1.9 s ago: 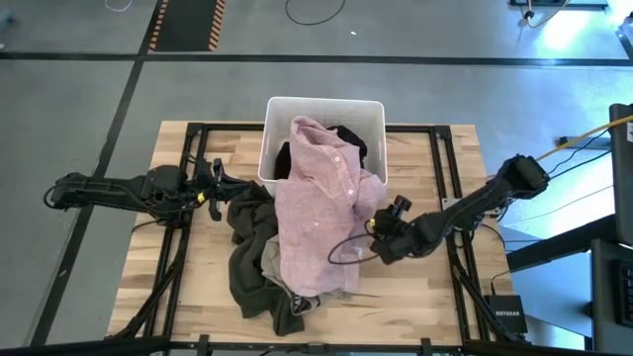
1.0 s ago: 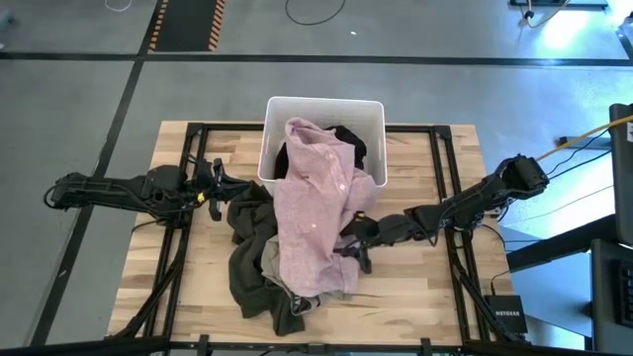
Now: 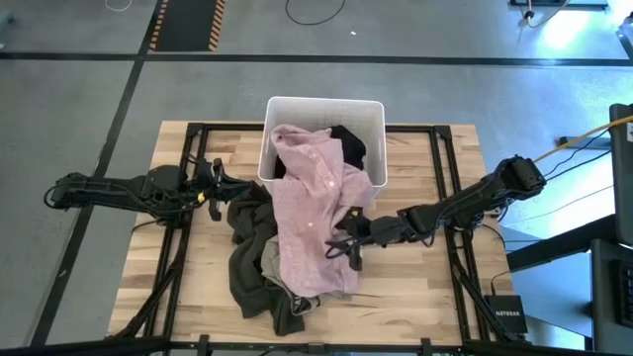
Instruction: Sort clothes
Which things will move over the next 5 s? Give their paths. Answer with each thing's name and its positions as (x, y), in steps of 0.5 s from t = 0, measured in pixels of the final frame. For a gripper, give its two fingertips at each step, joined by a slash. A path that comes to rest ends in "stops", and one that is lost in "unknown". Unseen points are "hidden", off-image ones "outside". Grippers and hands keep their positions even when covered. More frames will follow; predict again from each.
pink shirt: (315, 210) (314, 208) (316, 190) (319, 150) (322, 134) (323, 141) stops
robot's right gripper: (325, 243)/(327, 228) (321, 230)/(322, 228) (314, 171)/(315, 171) (349, 56)/(350, 56) (341, 108)/(342, 107) (329, 136)/(331, 132) (330, 135)/(338, 119) (346, 147)/(353, 130) (355, 185)/(359, 167) (334, 252)/(334, 233) (312, 276)/(311, 258)

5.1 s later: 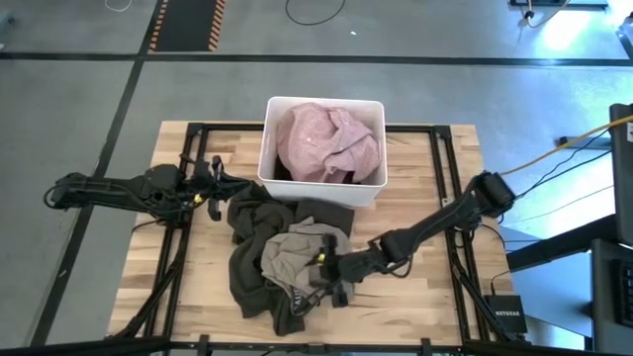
grey-beige garment: (308, 263) (311, 259) (315, 255) (318, 252) (320, 252) (322, 252) (324, 247) (324, 218) (326, 169) (336, 119) (341, 119)
robot's right gripper: (309, 284)/(306, 266) (299, 280)/(297, 263) (298, 270)/(296, 254) (305, 261)/(305, 251) (310, 254)/(310, 253) (310, 243)/(310, 243) (317, 215)/(317, 214) (321, 164)/(321, 164) (332, 97)/(332, 97) (370, 21)/(370, 20) (343, 50)/(343, 49)

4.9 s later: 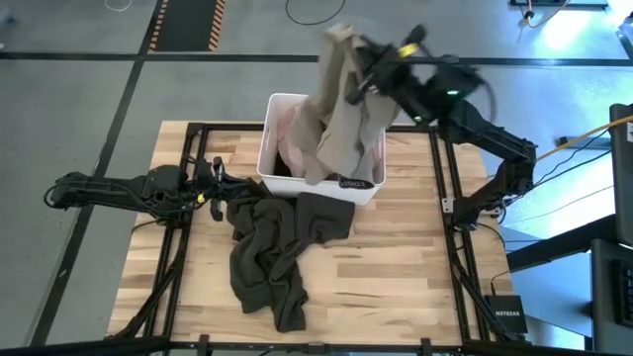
grey-beige garment: (342, 115) (336, 137) (337, 141) (338, 144) stops
robot's right gripper: (354, 33)/(354, 33) (331, 92)/(331, 92) (329, 134)/(329, 133) (321, 154)/(321, 153) (318, 161)/(318, 160) (311, 154)/(317, 145) (314, 130)/(323, 119) (312, 150)/(320, 142) (313, 161)/(320, 152) (311, 152)/(318, 140) (309, 232)/(309, 215)

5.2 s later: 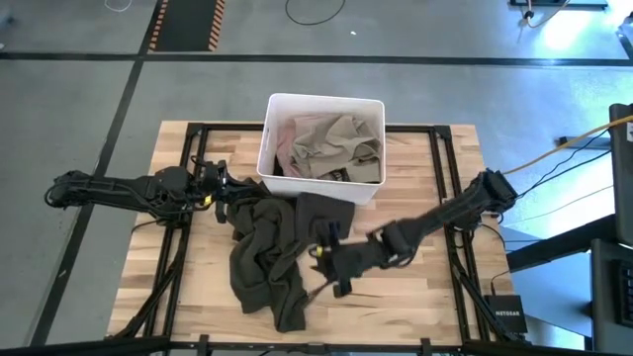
dark green garment: (279, 245) (279, 245) (279, 245) (279, 245) (279, 245) (279, 245) (279, 245) (283, 250) (285, 256) stops
robot's left gripper: (255, 186)/(255, 187) (255, 186)/(255, 187) (255, 187)/(255, 187) (255, 193)/(255, 194) (255, 198)/(255, 199) (249, 206)/(249, 207) (249, 214)/(249, 215) (270, 229)/(270, 230) (283, 237)/(283, 238) (283, 240)/(283, 241) (293, 230)/(293, 231)
robot's right gripper: (311, 264)/(309, 248) (318, 268)/(317, 253) (307, 263)/(304, 248) (302, 256)/(300, 241) (302, 246)/(299, 227) (299, 243)/(294, 226) (297, 244)/(291, 226) (288, 245)/(284, 227) (283, 240)/(283, 221) (283, 244)/(282, 225) (288, 238)/(288, 233)

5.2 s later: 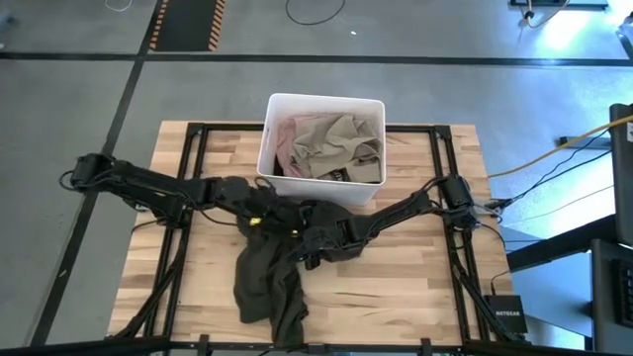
dark green garment: (286, 256) (287, 256) (297, 224) (320, 158) (340, 105) (326, 133) (323, 144) stops
robot's left gripper: (292, 228)/(291, 229) (277, 217)/(277, 218) (270, 200)/(271, 201) stops
robot's right gripper: (288, 235)/(288, 234) (289, 240)/(288, 239) (302, 201)/(303, 199) (324, 103)/(325, 102) outside (319, 72)/(320, 71) (315, 121)/(315, 119) (313, 131)/(319, 121) (326, 147)/(333, 131) (348, 211)/(350, 194) (333, 211)/(339, 196)

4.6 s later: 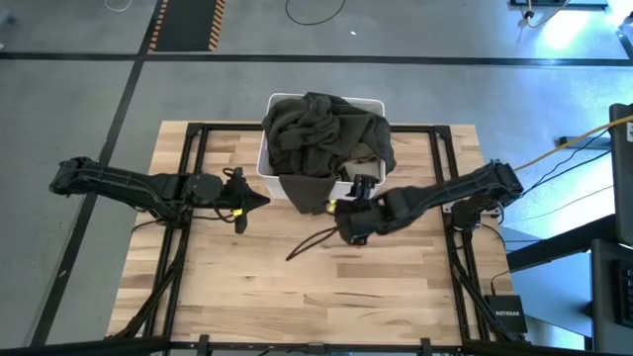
robot's right gripper: (346, 212)/(348, 195) (331, 211)/(336, 197) (314, 203)/(322, 188) (296, 175)/(305, 159) (320, 132)/(329, 116) (318, 207)/(319, 190) (316, 205)/(320, 190) (293, 171)/(302, 155) (325, 140)/(334, 126) (381, 136)/(393, 122) (393, 148)/(406, 137)

